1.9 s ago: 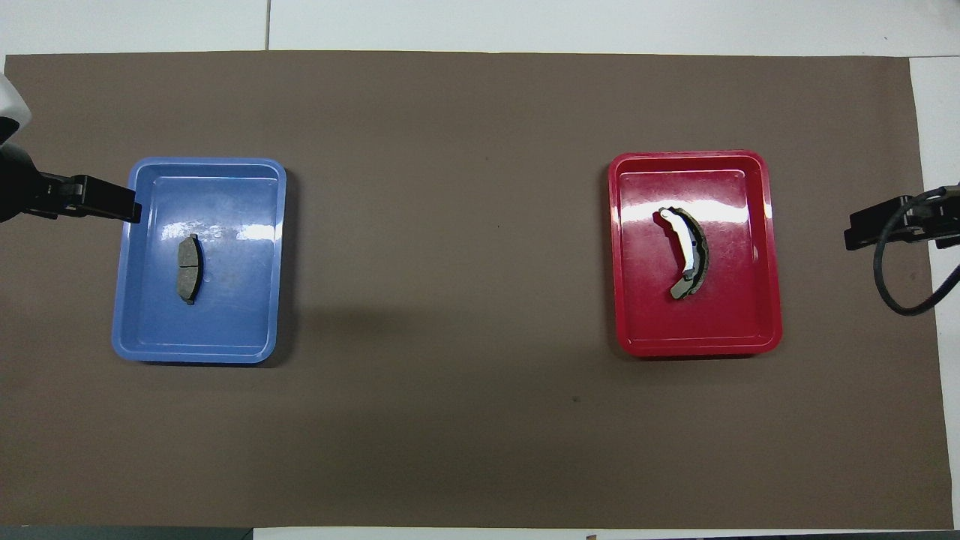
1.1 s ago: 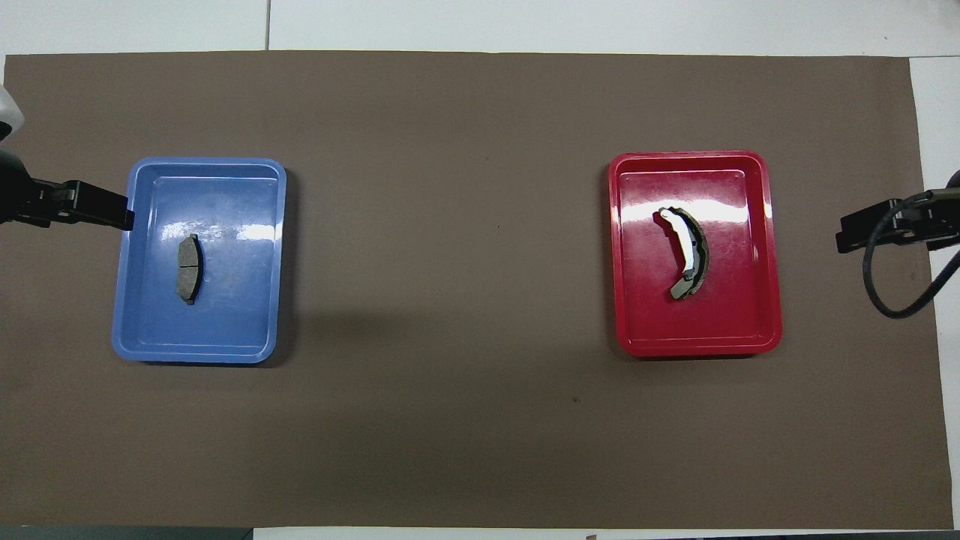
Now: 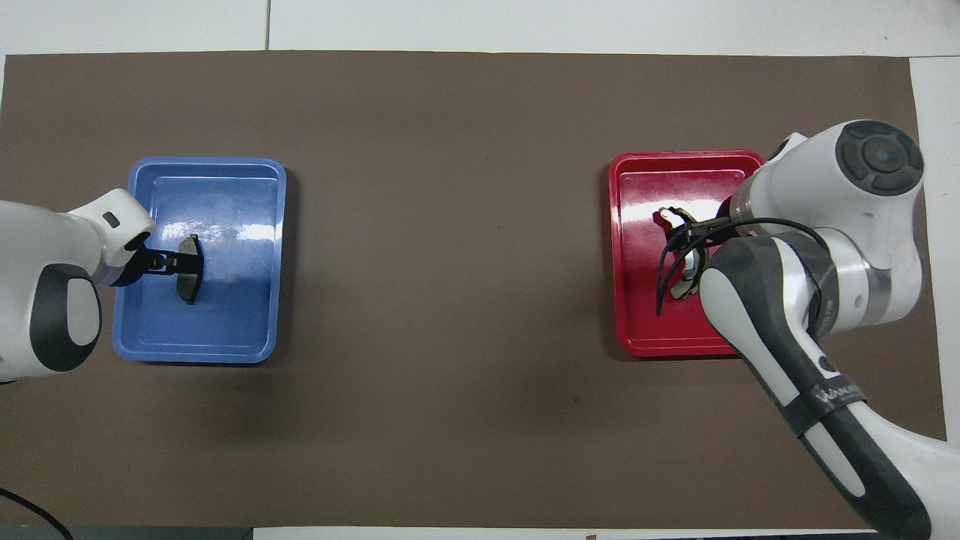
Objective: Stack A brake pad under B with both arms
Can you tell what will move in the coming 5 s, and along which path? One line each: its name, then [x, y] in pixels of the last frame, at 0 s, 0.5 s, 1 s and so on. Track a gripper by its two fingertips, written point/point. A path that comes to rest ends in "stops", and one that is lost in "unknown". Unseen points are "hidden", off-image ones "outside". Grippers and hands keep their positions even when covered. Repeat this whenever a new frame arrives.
small grey brake pad: [189, 268] [189, 268] [189, 268] [186, 265] [185, 244] [265, 233] hidden [490, 264] stops
curved brake shoe: [686, 252] [686, 252] [686, 252] [686, 252] [686, 252] [687, 249] [697, 236] [710, 227] stops
robot's left gripper: [194, 263]/[138, 261] [210, 276]/[160, 276] [207, 274]/[173, 274] [198, 271]/[176, 271] [181, 247]/[157, 247] [273, 230]/[249, 233] [410, 247]/[386, 251] [503, 270]/[480, 271] [503, 269]/[480, 269] [500, 271]/[479, 271] [504, 268]/[452, 269]
robot's right gripper: [736, 236]/[678, 245] [709, 249]/[660, 256] [720, 248]/[677, 254] [720, 248]/[678, 254] [715, 254]/[678, 259] [705, 256]/[683, 259] [716, 240]/[692, 243] [732, 230]/[707, 233] stops

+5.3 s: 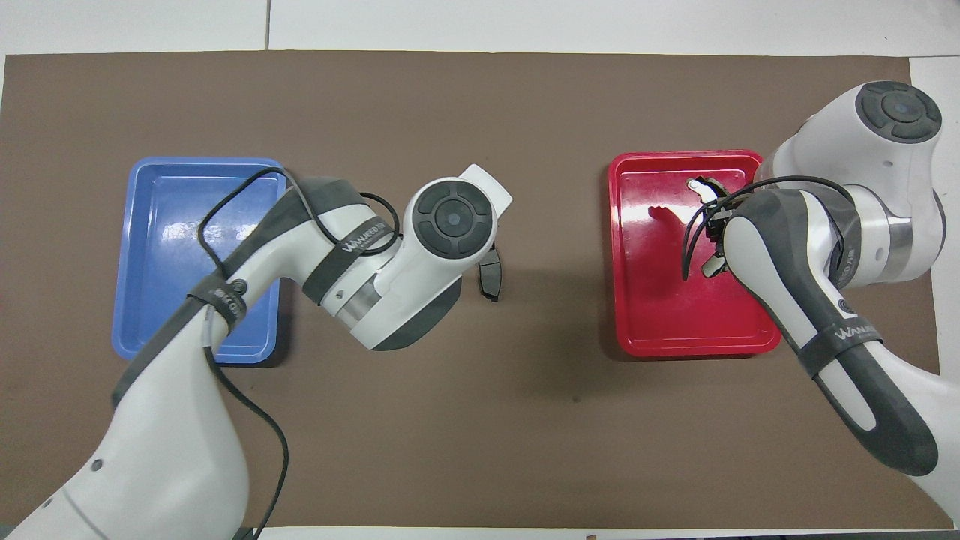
curved brake shoe: [715, 228] [621, 229] [529, 242] [501, 254] [490, 263] [487, 268] stops
robot's left gripper: [465, 242]/[408, 246] [348, 238]/[275, 235] [153, 223]/[71, 220] [166, 237]/[86, 231] stops
robot's right gripper: [737, 233]/[712, 235] [642, 231]/[617, 234] [537, 250]/[513, 253] [520, 261]/[497, 264] [511, 267]/[489, 270] [511, 271]/[489, 274] [509, 274]/[481, 277] [531, 250]/[477, 253] [679, 223]/[614, 217] [840, 253]/[762, 247] [918, 267]/[833, 263]

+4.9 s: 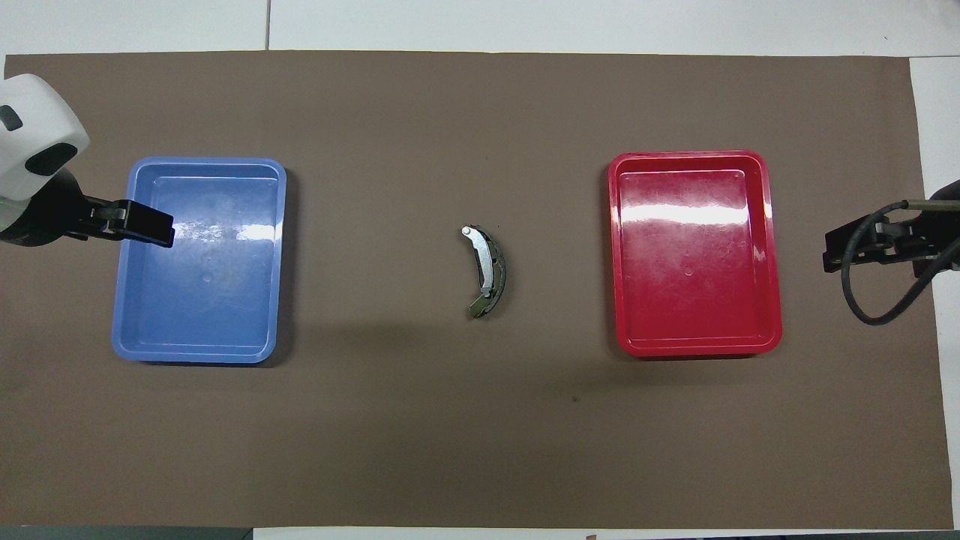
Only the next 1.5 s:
robot's left gripper: [163, 235]/[82, 229] [144, 235]/[62, 231] stops
robot's right gripper: [916, 268]/[830, 263] [931, 268]/[846, 263] [942, 270]/[857, 264] [944, 269]/[858, 262]

